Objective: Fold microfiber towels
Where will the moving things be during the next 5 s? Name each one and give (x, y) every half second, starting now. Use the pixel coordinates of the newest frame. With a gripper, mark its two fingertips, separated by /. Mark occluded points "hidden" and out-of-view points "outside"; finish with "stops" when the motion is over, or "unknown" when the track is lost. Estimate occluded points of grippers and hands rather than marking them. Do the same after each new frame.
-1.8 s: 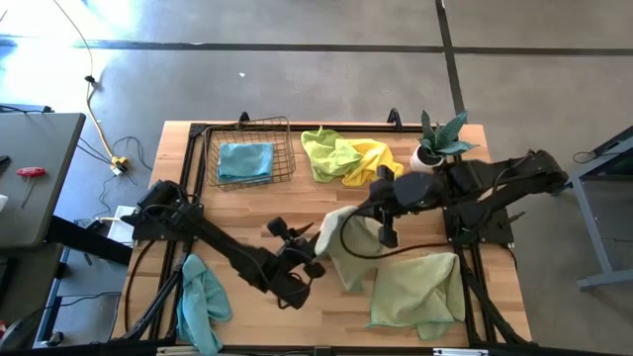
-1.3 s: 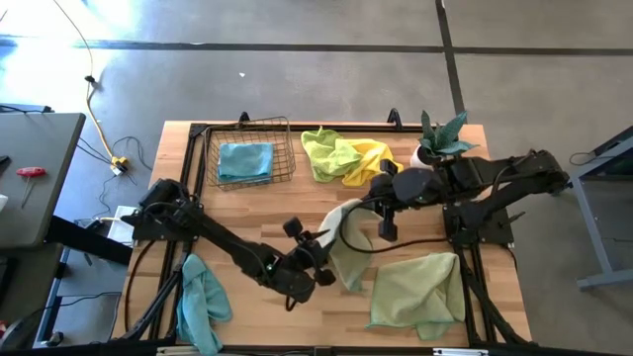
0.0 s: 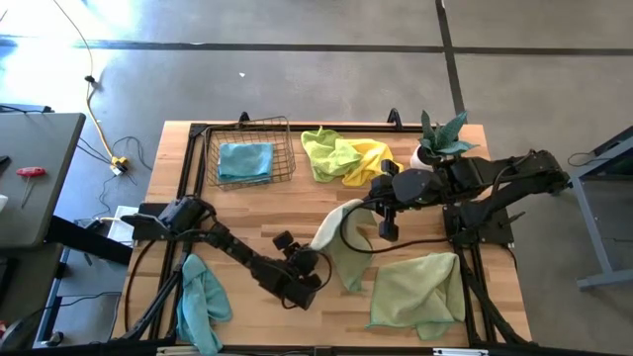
pale green microfiber towel: (343, 242) (341, 249) (338, 256) (335, 263) (335, 263) (335, 263) (335, 262) (337, 261) stops
robot's left gripper: (308, 245)/(312, 251) (310, 249)/(311, 249) (307, 266)/(307, 266) (303, 278)/(303, 279) stops
robot's right gripper: (359, 205)/(359, 205) (366, 206)/(366, 206) (369, 216)/(369, 216) (364, 229)/(364, 229) (360, 248)/(360, 248) (360, 258)/(359, 247) (361, 259)/(358, 247) (356, 264)/(354, 253) (358, 251)/(357, 242) (363, 250)/(361, 241) (377, 253)/(376, 242)

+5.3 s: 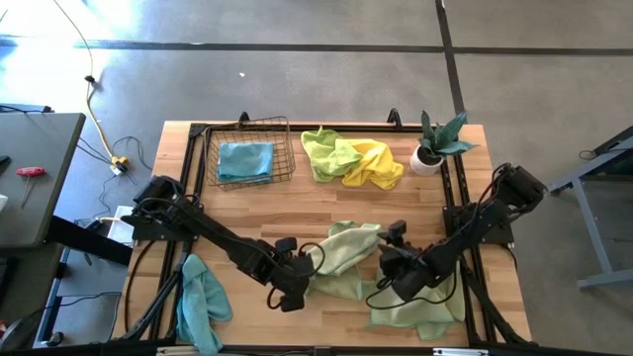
pale green microfiber towel: (340, 259) (340, 259) (339, 259) (337, 259) (331, 250) (324, 233) (328, 208) (336, 196) (338, 184) (337, 183) (329, 216)
robot's left gripper: (304, 277)/(304, 277) (304, 277)/(304, 277) (301, 279)/(301, 279) (279, 265)/(279, 265) (270, 236)/(270, 236) (284, 216)/(284, 216) (283, 176)/(283, 176) (283, 193)/(283, 193) (282, 161)/(282, 161) (282, 175)/(282, 175) (275, 243)/(275, 243)
robot's right gripper: (378, 244)/(378, 234) (376, 235)/(376, 226) (377, 234)/(377, 233) (376, 235)/(376, 235) (386, 215)/(386, 215) (377, 199)/(377, 199) (395, 161)/(395, 161) (397, 179)/(397, 179) (402, 153)/(402, 153) (403, 168)/(403, 168) (393, 242)/(393, 242)

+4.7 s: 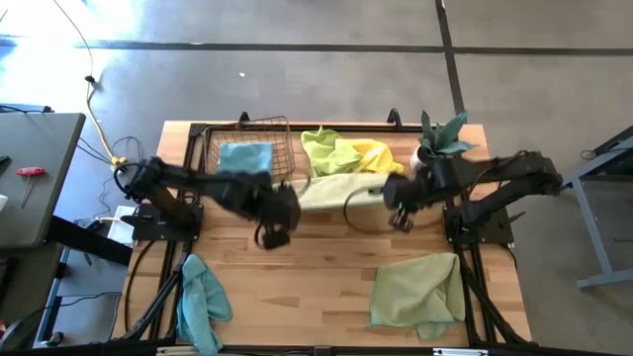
pale green microfiber towel: (336, 193) (323, 235) (323, 240) (323, 236) (322, 233) (322, 231) stops
robot's left gripper: (278, 212)/(278, 212) (279, 259)/(279, 259) (281, 289)/(281, 289) (276, 253)/(276, 253) (270, 232)/(270, 232) (271, 222)/(271, 222) (273, 218)/(273, 218) (270, 214)/(271, 216) (267, 207)/(270, 213) (265, 229)/(266, 232) (268, 236)/(269, 239)
robot's right gripper: (401, 204)/(401, 204) (387, 260)/(387, 260) (385, 282)/(385, 282) (385, 248)/(385, 248) (380, 224)/(380, 224) (377, 215)/(377, 215) (376, 211)/(376, 211) (373, 214)/(375, 208) (375, 220)/(379, 212) (379, 232)/(383, 225) (376, 228)/(380, 223)

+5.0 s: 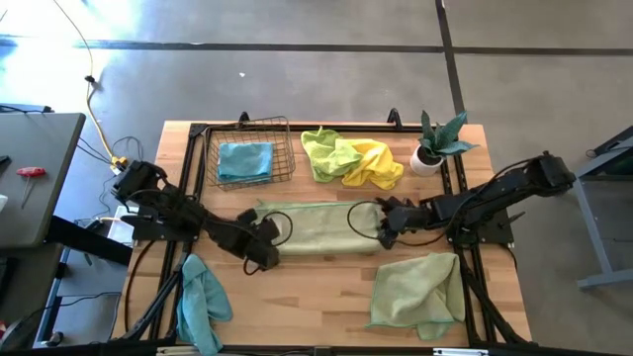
pale green microfiber towel: (318, 227) (321, 231) (324, 235) (325, 236) (328, 236) (340, 233) (342, 234) (336, 237) (332, 240) stops
robot's left gripper: (268, 236)/(269, 239) (281, 254)/(283, 257) (285, 258)/(287, 261) (285, 256)/(286, 259) (285, 256)/(286, 259) (284, 263)/(285, 266) (288, 270)/(289, 274) (286, 276)/(287, 280) (282, 285)/(283, 288) stops
robot's right gripper: (376, 228)/(380, 223) (377, 224)/(383, 217) (378, 218)/(385, 212) (373, 222)/(379, 217) (376, 223)/(376, 222) (389, 216)/(389, 216) (384, 206)/(384, 206) (357, 234)/(357, 234) (338, 236)/(338, 236) (329, 243)/(329, 243) (327, 244)/(327, 244)

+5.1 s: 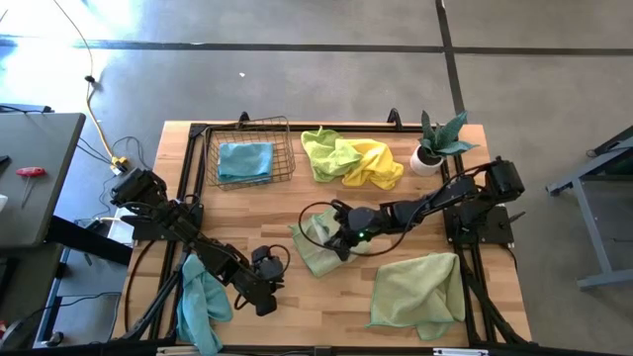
robot's left gripper: (283, 283)/(283, 287) (284, 281)/(285, 284) (287, 275)/(288, 279) (295, 269)/(296, 273) (311, 243)/(312, 247) (301, 245)/(302, 248) (304, 262)/(305, 265) (313, 266)/(313, 270) (305, 245)/(306, 249) (310, 257)/(311, 260) (300, 285)/(302, 288)
robot's right gripper: (325, 245)/(326, 244) (323, 250)/(324, 244) (321, 244)/(322, 237) (335, 257)/(336, 250) (344, 257)/(346, 247) (345, 255)/(348, 245) (347, 248)/(349, 237) (346, 246)/(350, 237) (347, 253)/(353, 244) (344, 251)/(345, 240) (344, 244)/(339, 235)

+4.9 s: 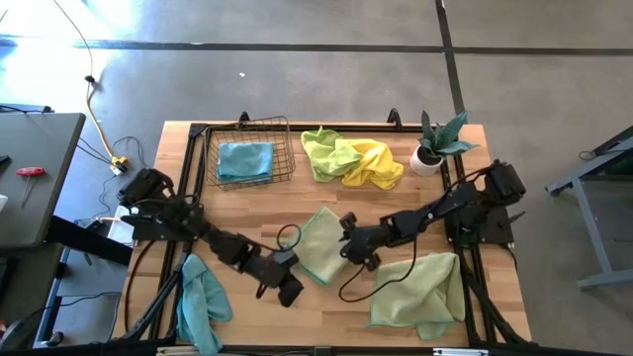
robot's left gripper: (302, 286)/(303, 288) (298, 281)/(299, 284) (300, 275)/(302, 277) (302, 258)/(307, 261) (293, 257)/(300, 260) (292, 254)/(301, 255) (294, 250)/(303, 251) (294, 249)/(305, 248) (298, 246)/(310, 243) (304, 241)/(316, 240) (309, 237)/(312, 237)
robot's right gripper: (345, 250)/(340, 240) (341, 241)/(335, 232) (339, 237)/(337, 228) (341, 232)/(341, 223) (340, 220)/(337, 210) (343, 220)/(343, 209) stops

